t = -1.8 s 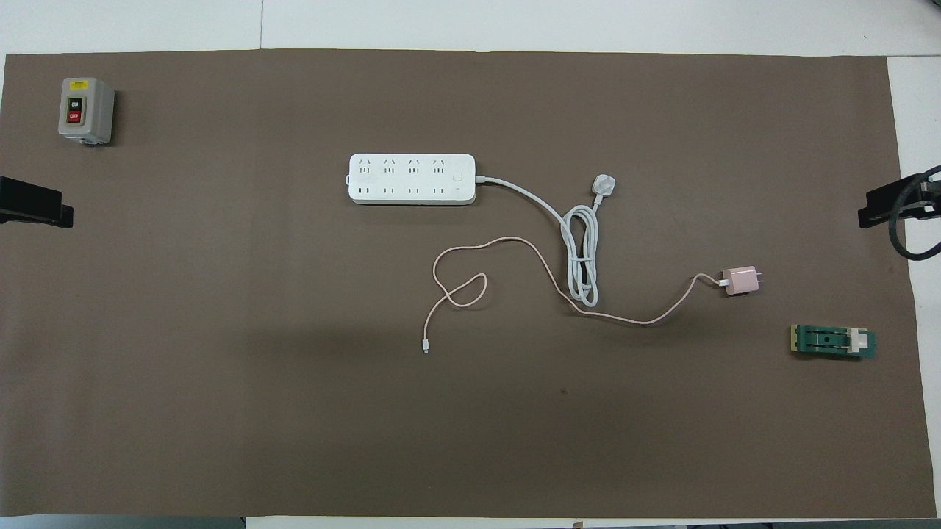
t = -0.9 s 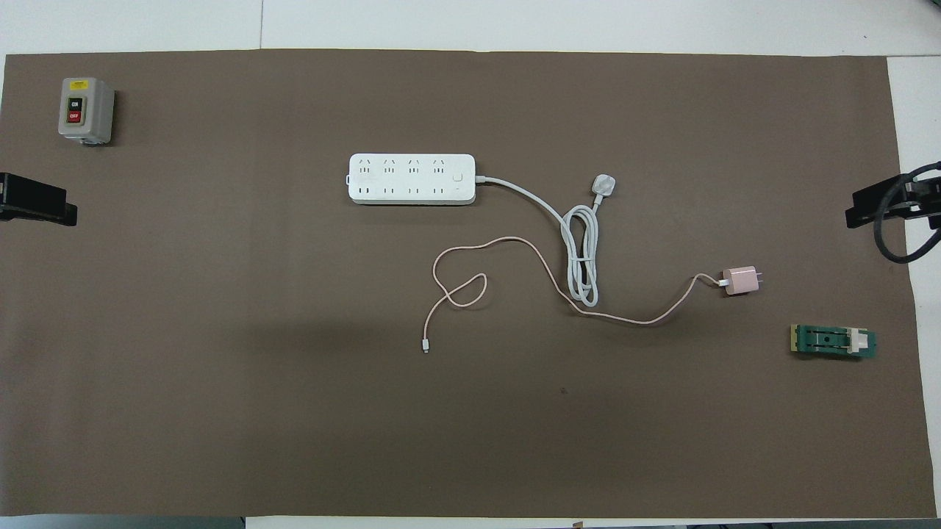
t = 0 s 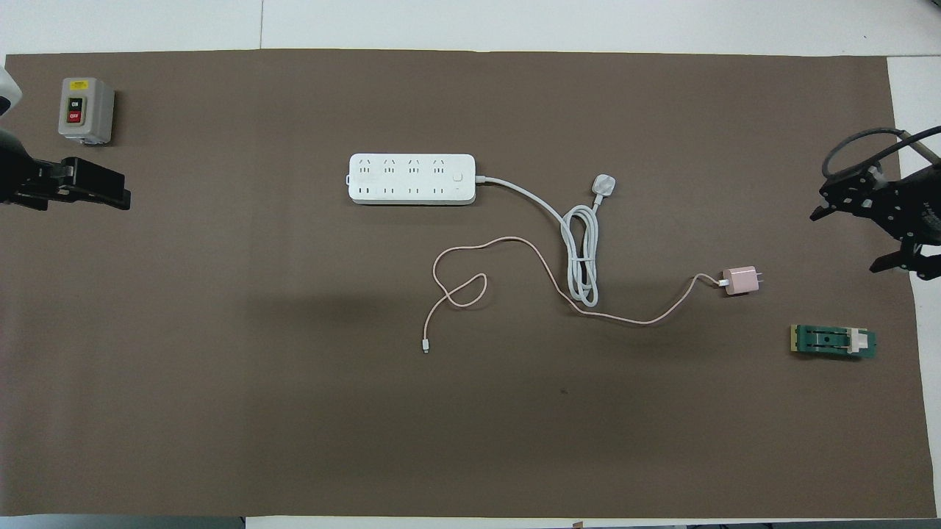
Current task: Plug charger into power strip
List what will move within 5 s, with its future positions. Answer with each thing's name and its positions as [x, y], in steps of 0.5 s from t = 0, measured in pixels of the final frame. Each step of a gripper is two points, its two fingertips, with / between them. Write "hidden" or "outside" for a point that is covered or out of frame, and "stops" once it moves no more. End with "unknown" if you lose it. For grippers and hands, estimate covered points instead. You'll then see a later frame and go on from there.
pink charger with cable: [741, 279] [741, 279] [741, 279] [741, 279] [741, 279] [741, 279] [741, 279] [733, 271] [707, 260] [657, 248] [597, 235]
robot's left gripper: [125, 200]/[47, 202] [215, 198]/[154, 204] [306, 182]/[277, 204] [329, 196]/[336, 220] [348, 263]/[361, 274] [368, 255]/[383, 267] [399, 244]/[406, 255] [417, 235]/[422, 246] [420, 220]/[423, 233] [421, 219]/[425, 232] [423, 213]/[427, 229]
robot's right gripper: [870, 264]/[814, 216] [789, 277]/[766, 220] [782, 279]/[770, 223] [776, 293]/[764, 241] [764, 294]/[751, 243] [757, 302]/[743, 253] [752, 307]/[739, 260] [739, 292]/[732, 268] [721, 271]/[714, 243] [662, 267]/[656, 238] [611, 246]/[607, 215]

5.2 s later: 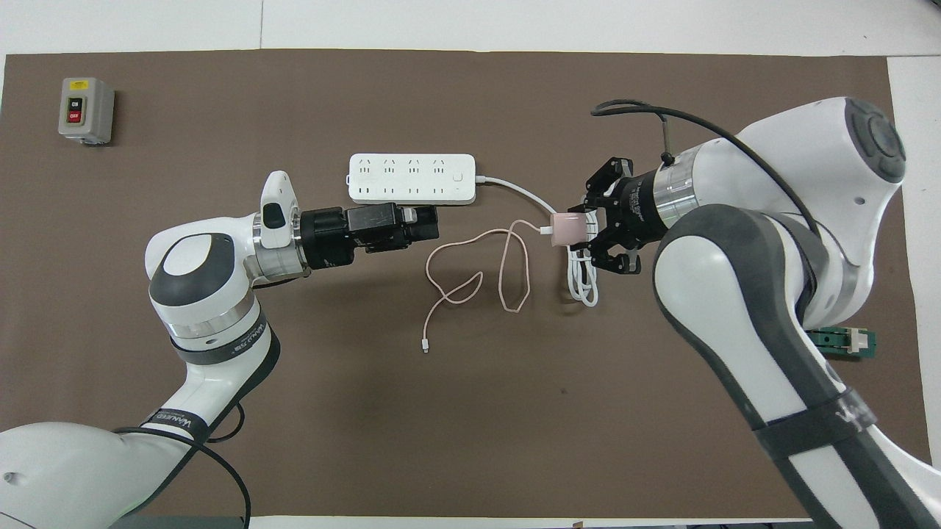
pink charger with cable: [569, 229] [519, 231] [484, 231] [472, 233] [472, 230] [473, 228] [473, 228] [471, 227] [432, 225] [380, 223] [337, 228]
robot's left gripper: [433, 211]/[435, 226] [445, 211]/[445, 226] [456, 210]/[454, 223] [461, 205]/[460, 217] [459, 204]/[459, 216] [460, 207]/[459, 219] [467, 212]/[467, 216] [467, 212]/[466, 216] [424, 208]/[422, 211] [381, 203]/[373, 210] [334, 207]/[320, 217]
robot's right gripper: [577, 245]/[574, 214] [522, 247]/[522, 216] [482, 253]/[483, 221] [476, 251]/[476, 219] [478, 247]/[479, 215] [479, 245]/[480, 213] [479, 245]/[480, 214] [481, 248]/[483, 208] [509, 246]/[511, 183] [593, 247]/[570, 186] [674, 247]/[634, 193]

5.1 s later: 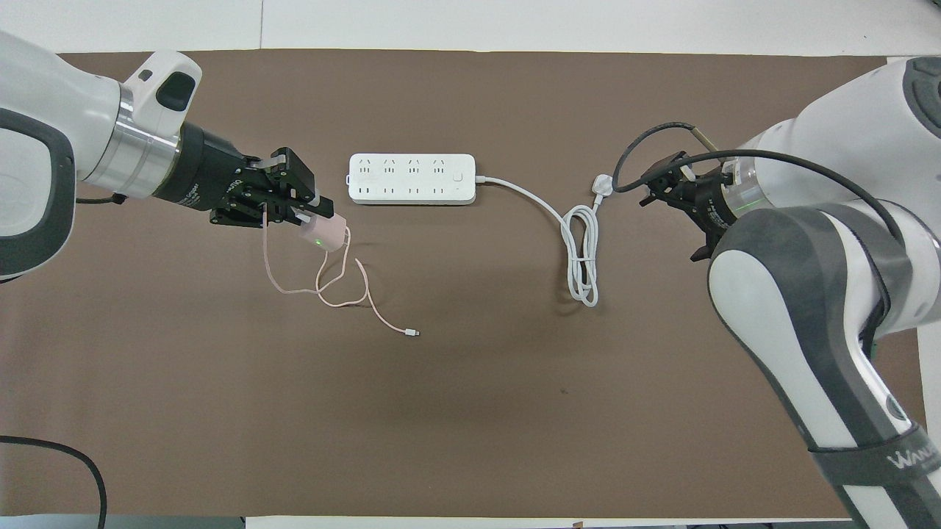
pink charger with cable: [325, 229] [290, 226] [289, 230] [282, 222] [273, 212] hidden hidden hidden hidden hidden hidden
robot's left gripper: [328, 208]/[312, 218] [293, 205]/[273, 213] [293, 207]/[272, 218] [293, 207]/[274, 221] [271, 189]/[254, 206] [325, 167]/[316, 187] [351, 176]/[349, 195] [358, 183]/[356, 200] [353, 177]/[352, 194] [347, 172]/[346, 190] [345, 168]/[342, 185]
robot's right gripper: [691, 251]/[646, 200] [783, 266]/[723, 224] [821, 275]/[757, 230] [825, 282]/[760, 237] [825, 286]/[760, 241] [835, 283]/[764, 247] [864, 267]/[789, 244] [906, 254]/[829, 238] [908, 243]/[831, 231] [908, 251]/[831, 239] [908, 256]/[831, 244]

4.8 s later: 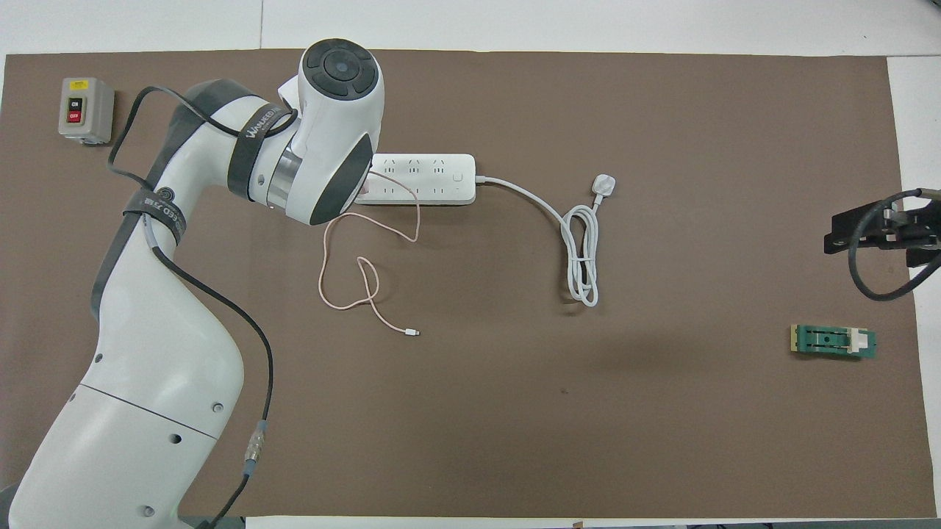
robot's left gripper: [344, 170]/[342, 187] [345, 165]/[343, 182] [348, 160]/[345, 178] [350, 163]/[347, 180] [349, 166]/[346, 183] [347, 172]/[345, 190] [347, 174]/[345, 191] [348, 174]/[347, 192] [352, 176]/[350, 193] [352, 176]/[350, 193] [315, 136]/[307, 190]

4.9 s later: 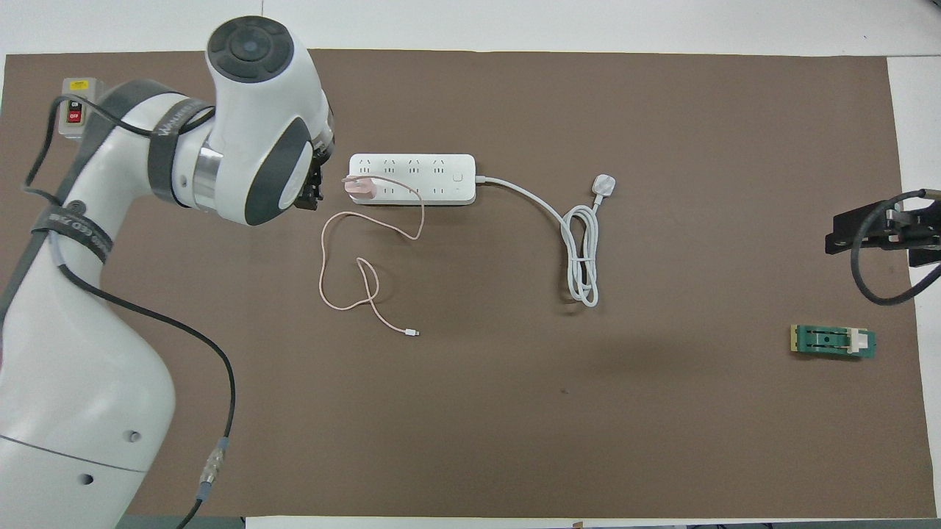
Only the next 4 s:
robot's left gripper: [323, 144]/[315, 193] [276, 130]/[249, 188] [146, 168]/[78, 209] [91, 251]/[9, 280] [88, 260]/[7, 289] [79, 244]/outside [101, 251]/[20, 256] [114, 254]/[36, 253] [115, 259]/[38, 259]

